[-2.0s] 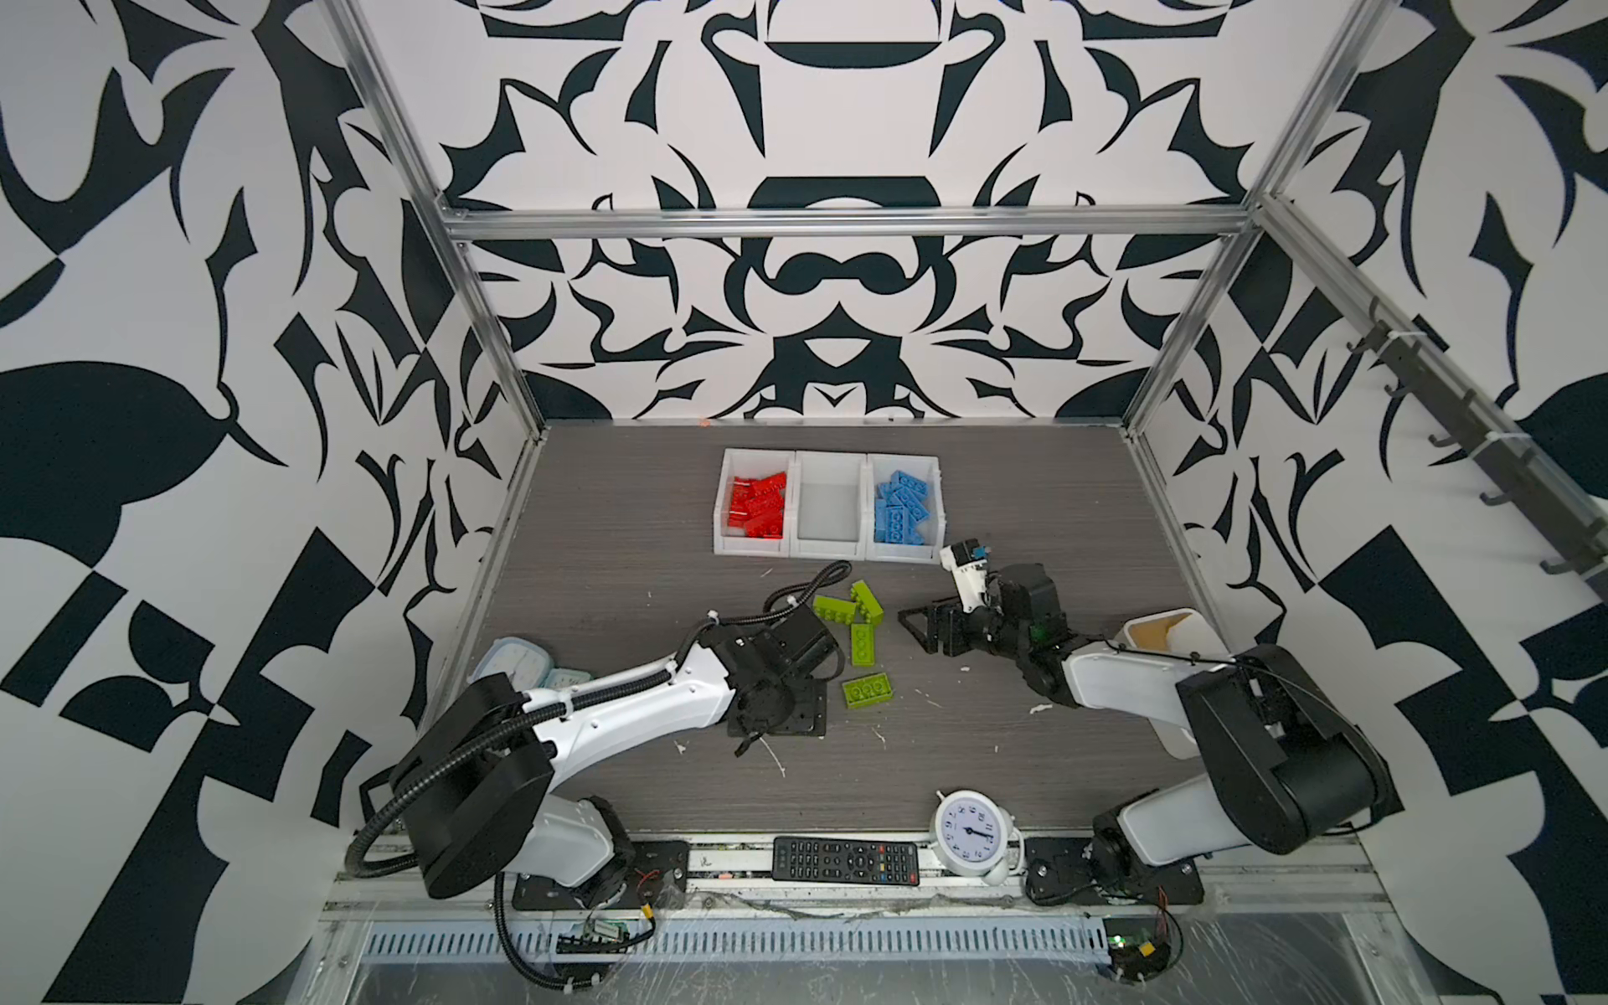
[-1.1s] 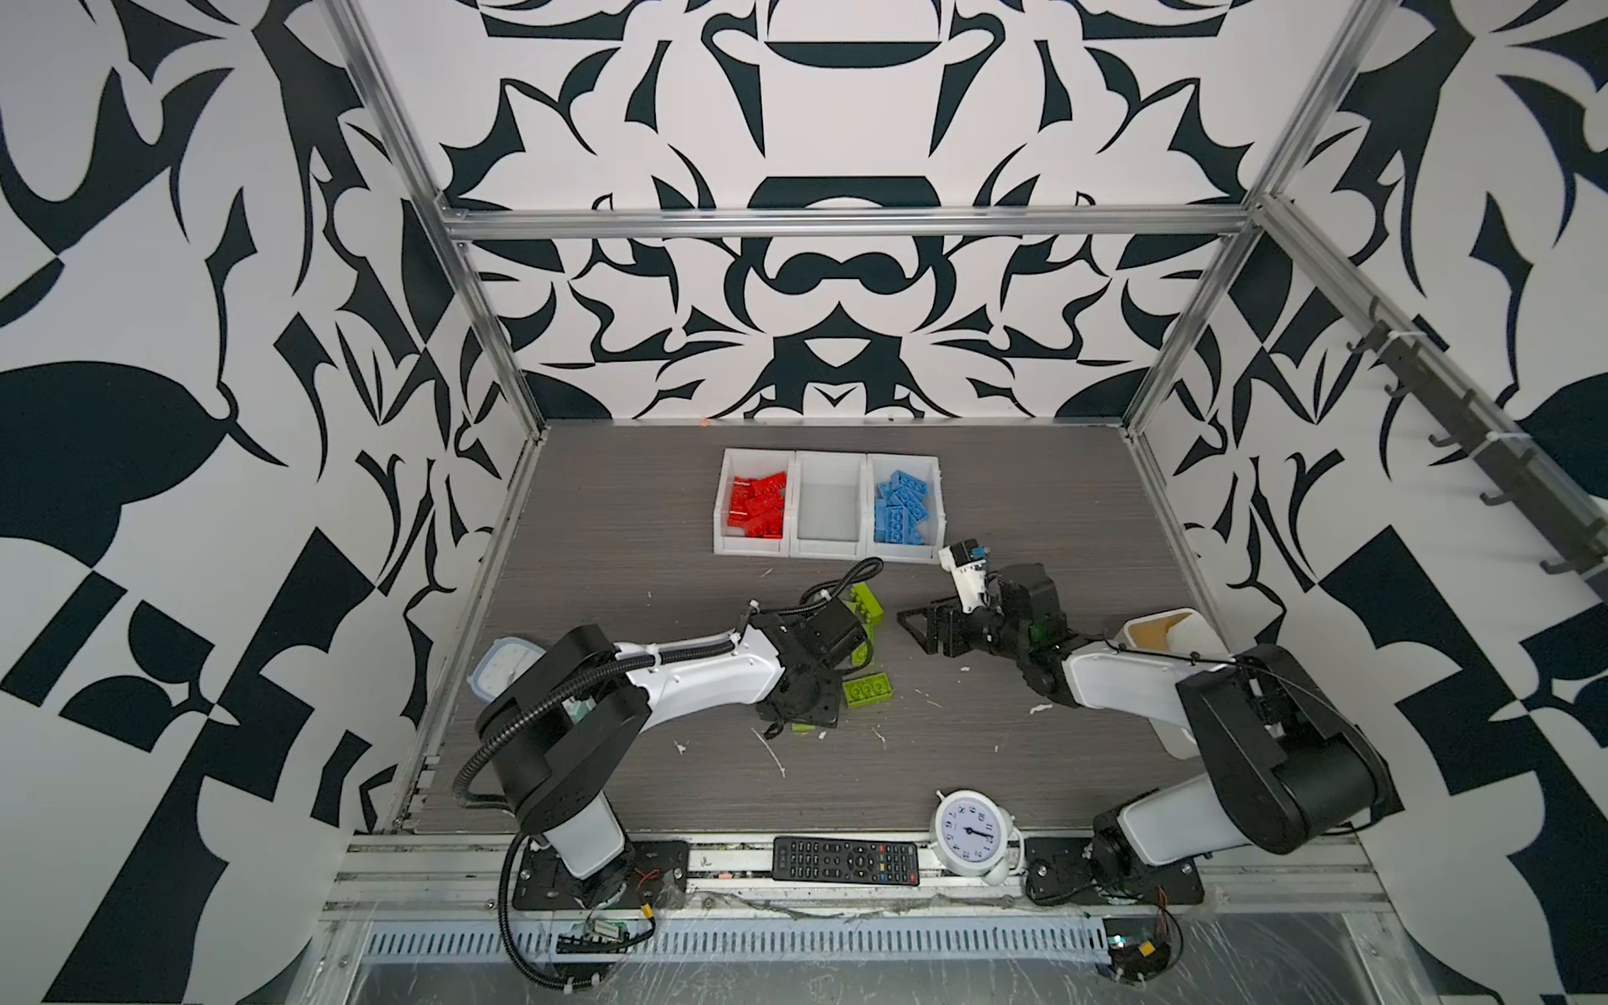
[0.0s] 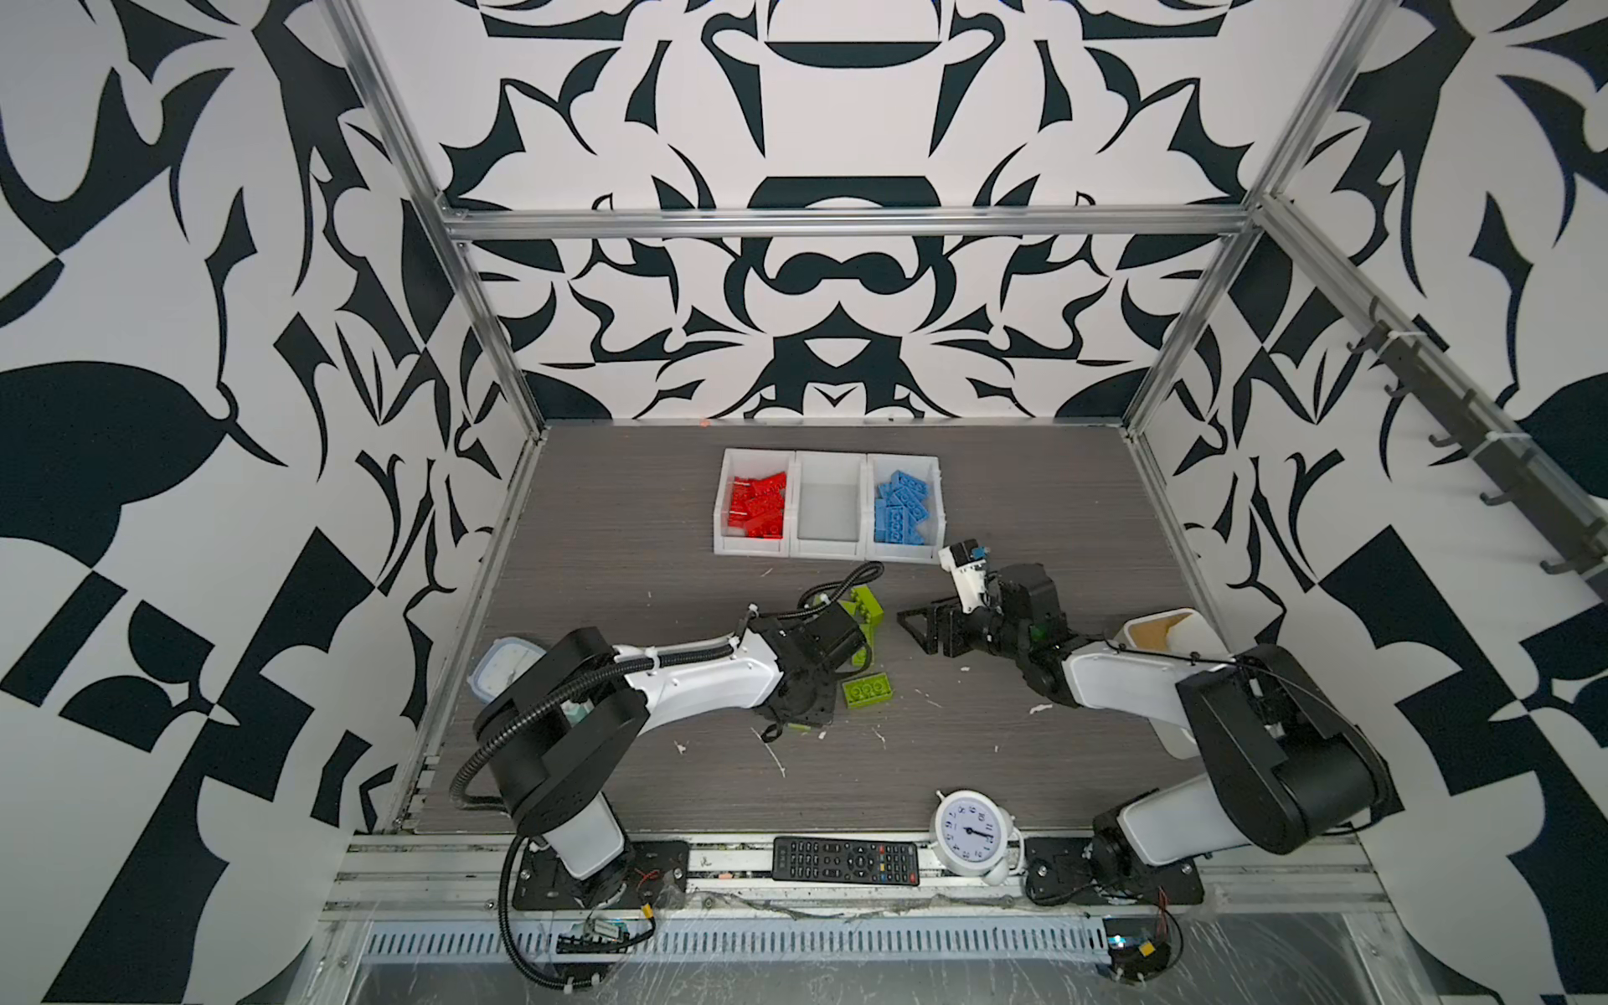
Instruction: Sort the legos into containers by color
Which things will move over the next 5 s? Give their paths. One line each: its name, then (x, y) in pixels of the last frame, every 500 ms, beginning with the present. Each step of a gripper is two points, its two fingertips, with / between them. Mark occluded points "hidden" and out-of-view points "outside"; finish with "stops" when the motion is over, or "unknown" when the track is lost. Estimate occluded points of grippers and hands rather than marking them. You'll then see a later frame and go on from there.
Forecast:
green lego brick: (801, 726) hidden hidden hidden (827, 528) (827, 528) (827, 528) (827, 528) (827, 528) (827, 528) hidden
robot's left gripper: (791, 705)/(813, 708) (786, 637)/(807, 642) (829, 512)/(849, 518) (812, 507)/(832, 513) (808, 495)/(841, 505) (719, 544)/(768, 553) (685, 588)/(748, 594) stops
robot's right gripper: (899, 617)/(931, 608) (899, 617)/(931, 608) (899, 618)/(931, 609) (899, 618)/(931, 609) (886, 620)/(927, 608) (867, 678)/(915, 660) (847, 684)/(896, 665) (841, 697)/(890, 675) (843, 696)/(884, 677) (843, 690)/(881, 671) (818, 578)/(856, 562)

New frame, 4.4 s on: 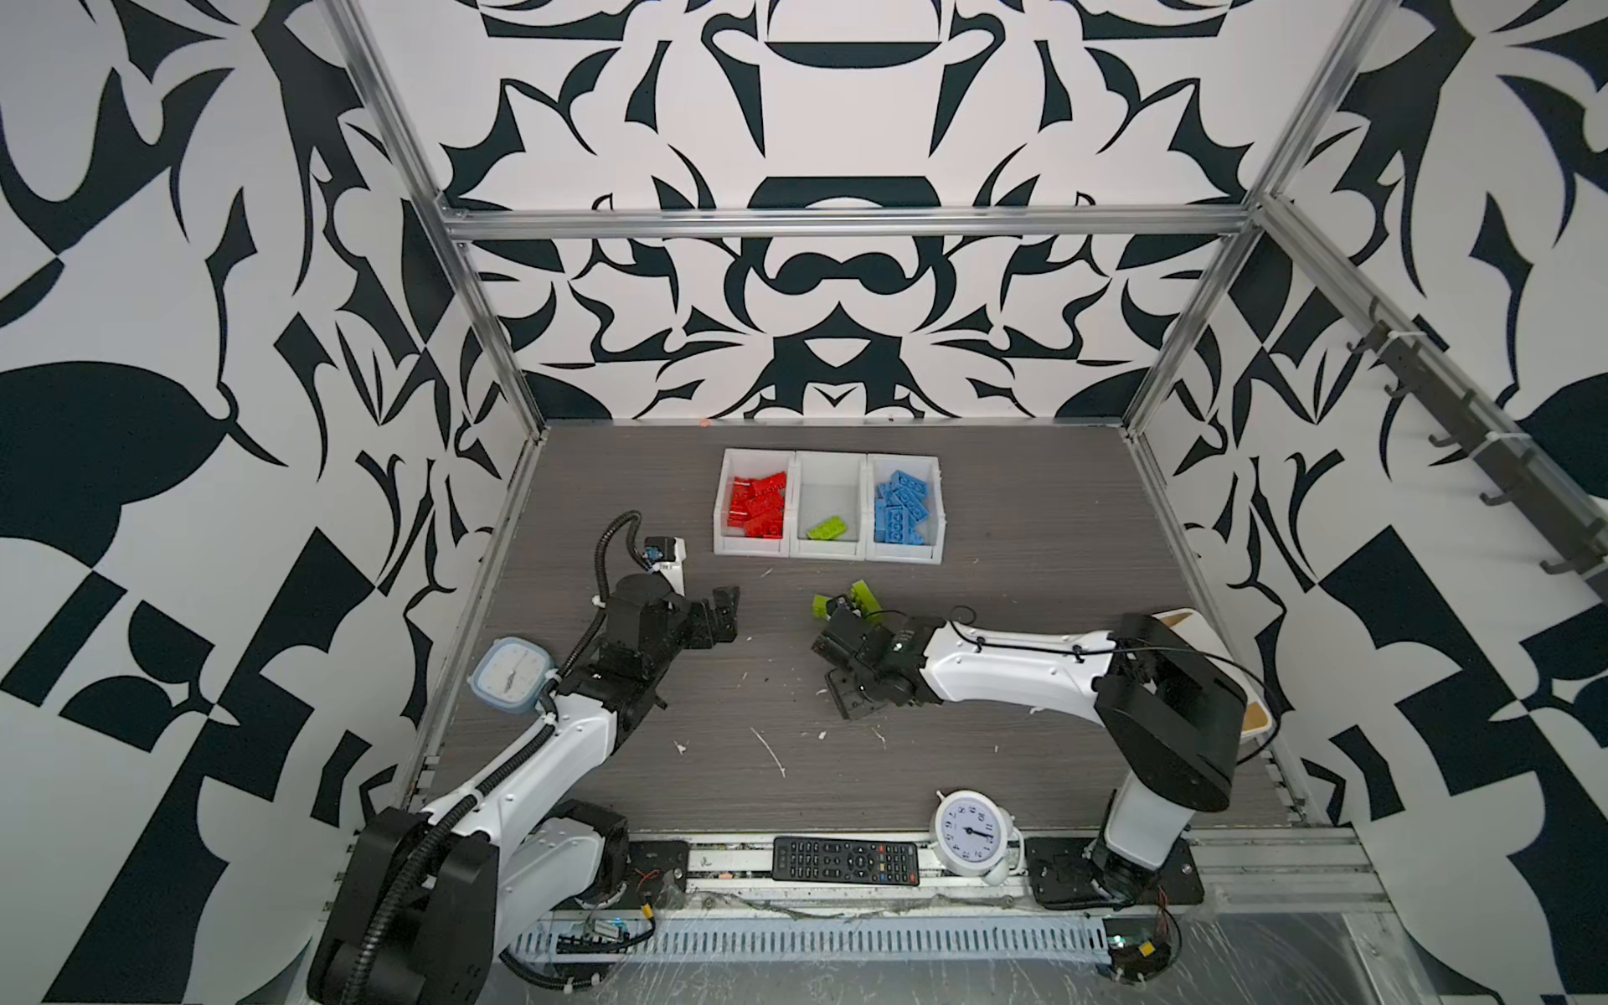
robot's right gripper: (843, 694)/(881, 675) (824, 602)/(862, 585) (809, 531)/(845, 518) (804, 514)/(848, 503) (804, 561)/(839, 537) (819, 620)/(842, 590) (820, 620)/(837, 596) (824, 614)/(831, 603) (818, 597)/(829, 585) (816, 606)/(837, 588) (812, 619)/(834, 603)

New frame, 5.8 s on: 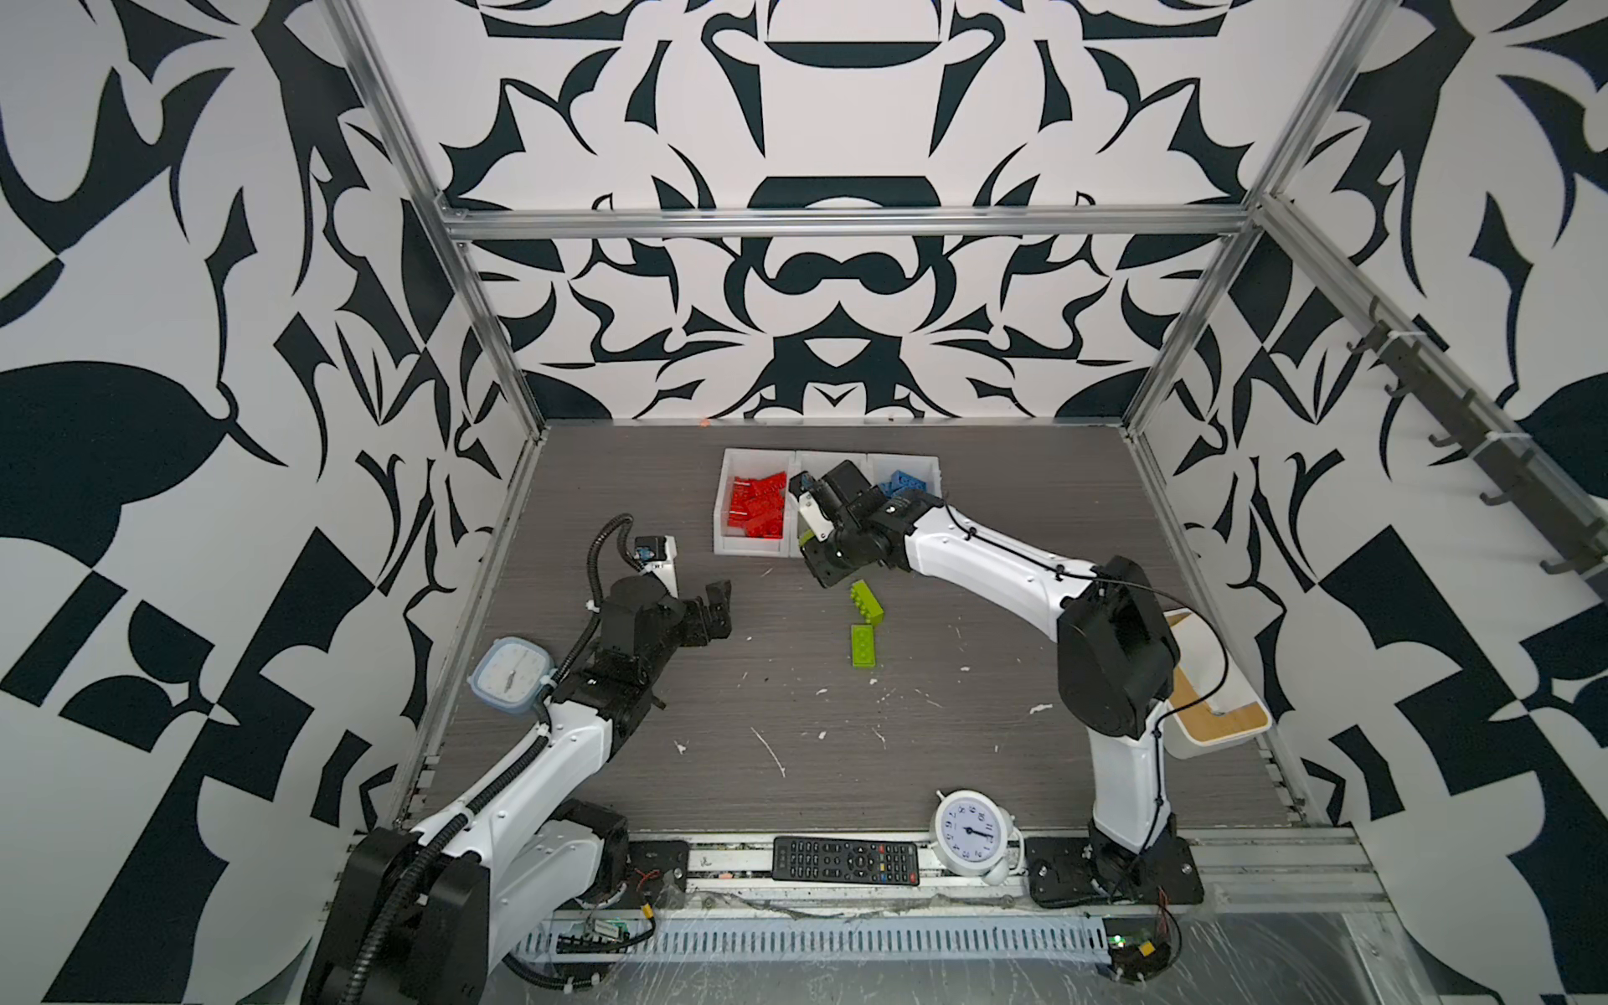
green lego brick: (817, 553) hidden hidden hidden (819, 505) stops
robot's right gripper: (814, 561)/(826, 554) (823, 516)/(836, 511) (810, 502)/(832, 496) (816, 512)/(847, 503) (846, 554)/(878, 538) (855, 597)/(886, 581) (855, 613)/(881, 599) (861, 613)/(878, 604) (864, 594)/(877, 588) (845, 541)/(858, 535) (829, 513)/(842, 510)

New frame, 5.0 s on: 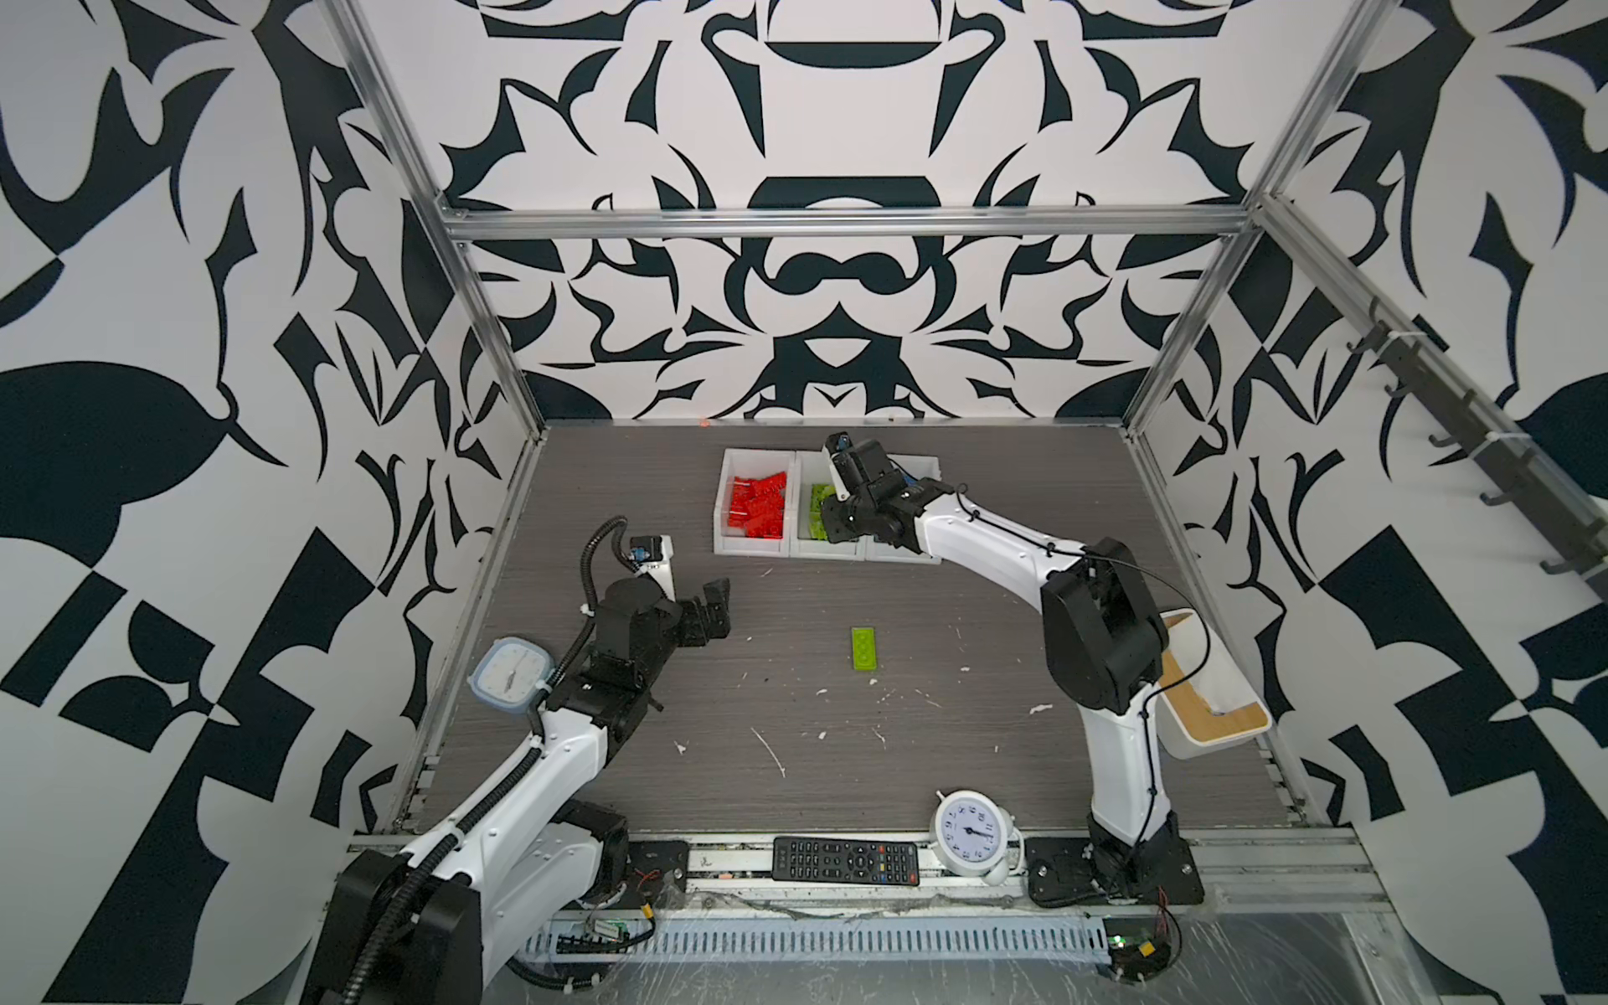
robot's left gripper: (665, 586)/(726, 583) (665, 586)/(727, 583) (665, 585)/(727, 582) (664, 589)/(726, 585) (663, 589)/(725, 585) (663, 589)/(726, 585) (667, 589)/(728, 586) (666, 588)/(728, 585) (655, 588)/(718, 583) (648, 585)/(713, 580) (621, 582)/(689, 574)
robot's right gripper: (829, 513)/(842, 510) (822, 504)/(838, 500) (821, 520)/(851, 510) (843, 594)/(877, 582) (849, 634)/(884, 622) (848, 655)/(880, 643) (848, 649)/(866, 642) (830, 586)/(848, 579) (820, 513)/(837, 509) (812, 498)/(830, 494) (802, 500)/(835, 493)

